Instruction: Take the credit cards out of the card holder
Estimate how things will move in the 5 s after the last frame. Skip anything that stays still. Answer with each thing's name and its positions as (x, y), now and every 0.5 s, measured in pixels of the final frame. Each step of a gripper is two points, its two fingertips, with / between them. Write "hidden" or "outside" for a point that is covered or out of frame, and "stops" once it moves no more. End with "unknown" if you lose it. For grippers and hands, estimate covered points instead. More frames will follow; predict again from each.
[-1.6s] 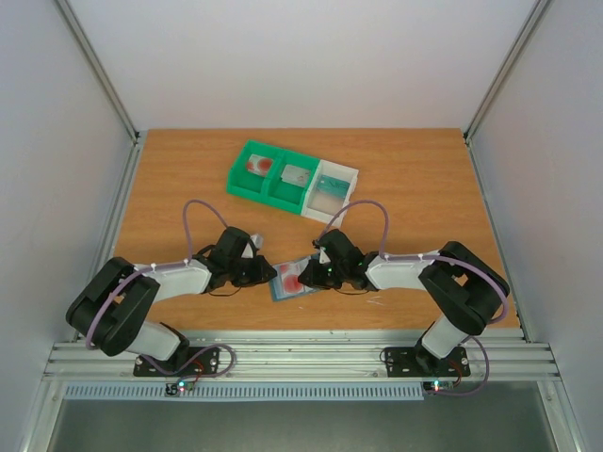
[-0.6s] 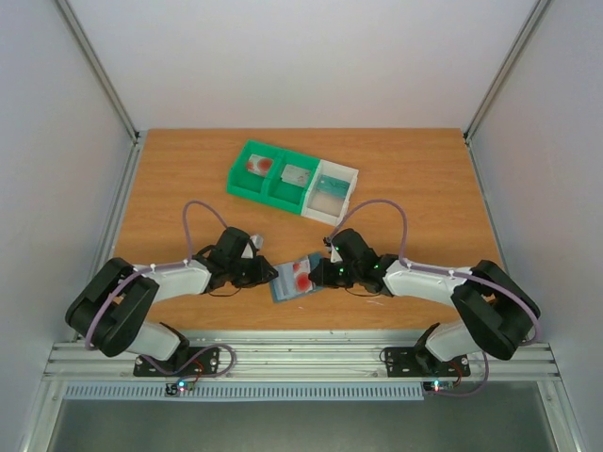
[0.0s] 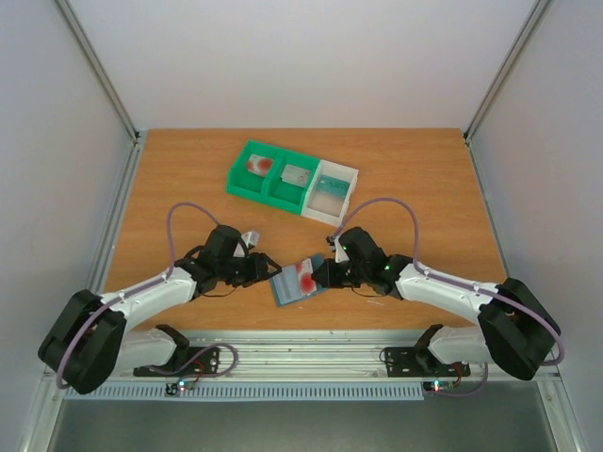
white card with red circles: (306, 277) (302, 279) (298, 280) (293, 279) (276, 266) (243, 254) (231, 254) (230, 257) (226, 252) (221, 240) (228, 223)
green and white compartment tray: (292, 183) (292, 183) (292, 183) (292, 183) (292, 183) (292, 183) (292, 183) (291, 187) (292, 196) (289, 206) (289, 207)
robot's left gripper: (271, 274)/(281, 271) (279, 270)/(288, 265) (282, 269)/(286, 268) (285, 271)/(285, 271) (266, 258)/(266, 258) (232, 249)/(232, 249) (221, 251)/(221, 251) (221, 254)/(221, 254) (216, 250)/(216, 250) (211, 237)/(211, 237) (218, 222)/(218, 222)
robot's right gripper: (312, 279)/(312, 279) (310, 277)/(310, 277) (308, 283)/(308, 283) (307, 286)/(307, 286) (324, 261)/(334, 256) (340, 220)/(356, 217) (339, 204)/(356, 203) (342, 205)/(348, 205) (348, 216)/(353, 216) (344, 226)/(349, 226) (336, 235)/(347, 235)

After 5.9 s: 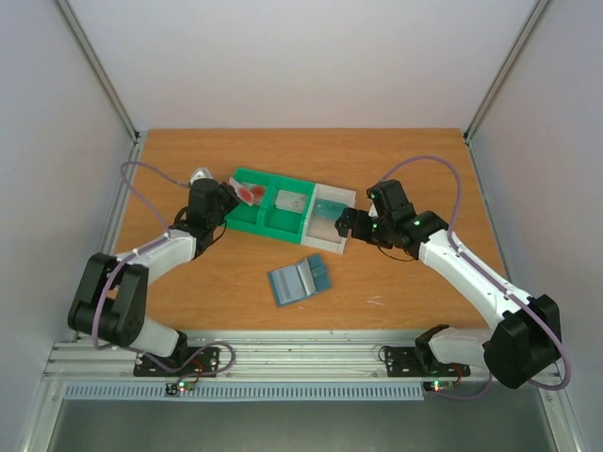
blue card holder: (300, 280) (300, 280) (300, 280) (300, 280) (300, 280) (300, 280) (300, 280) (300, 280) (305, 282) (311, 285) (313, 286)
robot's left gripper: (231, 188)/(231, 188) (237, 184)/(237, 184) (240, 183)/(240, 183) (238, 185)/(244, 181) (233, 178)/(250, 170) (226, 187)/(255, 176) (258, 241)/(277, 237) (259, 266)/(275, 262) (259, 274)/(272, 269) stops
robot's right gripper: (334, 233)/(364, 228) (333, 237)/(363, 231) (334, 240)/(364, 233) (335, 239)/(365, 232) (338, 239)/(368, 231) (338, 248)/(364, 241) (328, 261)/(342, 256) (309, 282)/(319, 276) (309, 281)/(313, 279) (315, 288)/(318, 287) (306, 286)/(313, 281)

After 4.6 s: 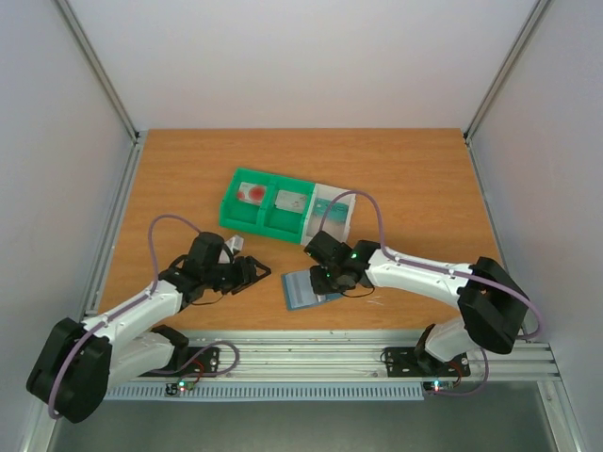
robot's left gripper: (259, 279)/(271, 272) (260, 277)/(274, 269) (260, 277)/(274, 269) (262, 278)/(276, 269) (272, 278)/(285, 269) (283, 280)/(295, 271) (286, 278)/(298, 269) (290, 278)/(300, 270) (294, 277)/(299, 272) (298, 274)/(298, 274) (303, 273)/(303, 272)
robot's right gripper: (316, 289)/(321, 286) (304, 287)/(310, 283) (303, 289)/(309, 285) (310, 288)/(314, 286) (308, 287)/(309, 286) (307, 287)/(307, 287) (307, 287)/(307, 287) (306, 287)/(306, 287) (307, 288)/(308, 288) (309, 289)/(310, 289) (310, 289)/(314, 288)

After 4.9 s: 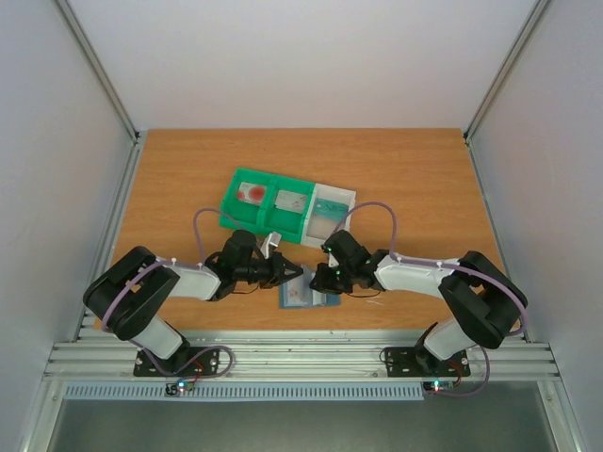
robot's left gripper: (303, 272)/(303, 272) (312, 276)/(314, 275) (316, 278)/(320, 275) (317, 278)/(322, 274) (311, 280)/(317, 276) (308, 282)/(313, 279) (308, 282)/(314, 279) (310, 283)/(316, 280) stops
robot's right gripper: (310, 289)/(313, 288) (318, 282)/(323, 280) (330, 279)/(336, 277) (330, 278)/(335, 276) (321, 284)/(326, 282) (327, 289)/(331, 287) (331, 292)/(334, 290) stops

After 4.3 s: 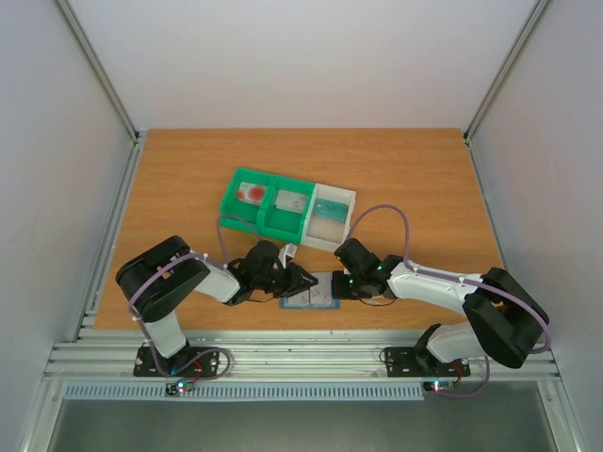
pale patterned card: (320, 289) (317, 289) (314, 288) (306, 283) (294, 272) (272, 239) (271, 209) (281, 197) (285, 199) (289, 200) (290, 200)
robot's left gripper: (314, 285)/(318, 283) (315, 284)/(315, 284) (312, 282)/(312, 282) (307, 283)/(307, 283) (289, 270)/(289, 270) (262, 237)/(262, 237) (268, 206)/(268, 206) (275, 196)/(275, 196) (281, 201)/(281, 201) (285, 198)/(285, 198) (287, 199)/(288, 197)
robot's right gripper: (334, 292)/(335, 292) (334, 292)/(335, 292) (334, 292)/(335, 292) (338, 293)/(339, 292) (328, 290)/(344, 283) (325, 288)/(352, 276) (330, 287)/(356, 272) (334, 287)/(360, 270) (338, 287)/(365, 271) (340, 287)/(367, 271) (343, 286)/(370, 269)

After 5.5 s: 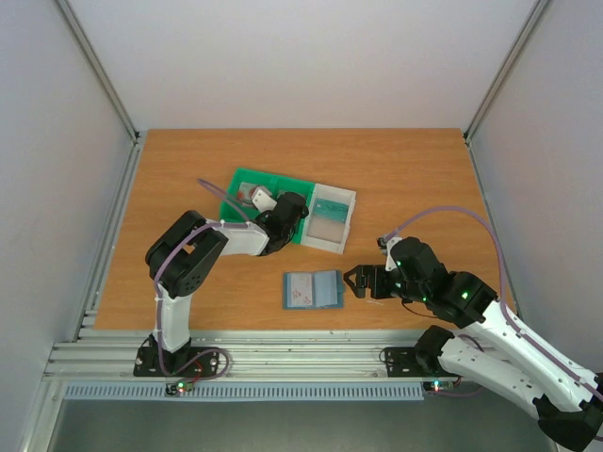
robot's left gripper: (287, 201)/(288, 200) (286, 206)/(288, 202) (283, 210)/(284, 208) (278, 213)/(278, 213) (284, 214)/(284, 214) (287, 217)/(287, 217) (290, 212)/(290, 212) (293, 208)/(293, 208) (284, 207)/(286, 206) (276, 217)/(293, 210) (282, 264)/(298, 262)
robot's right gripper: (345, 287)/(373, 270) (347, 286)/(375, 270) (348, 286)/(376, 270) (349, 286)/(377, 269) (350, 284)/(379, 268) (352, 284)/(382, 267) (354, 283)/(383, 266) (354, 284)/(384, 268) (353, 287)/(383, 272) (345, 288)/(362, 280) (330, 292)/(338, 288)

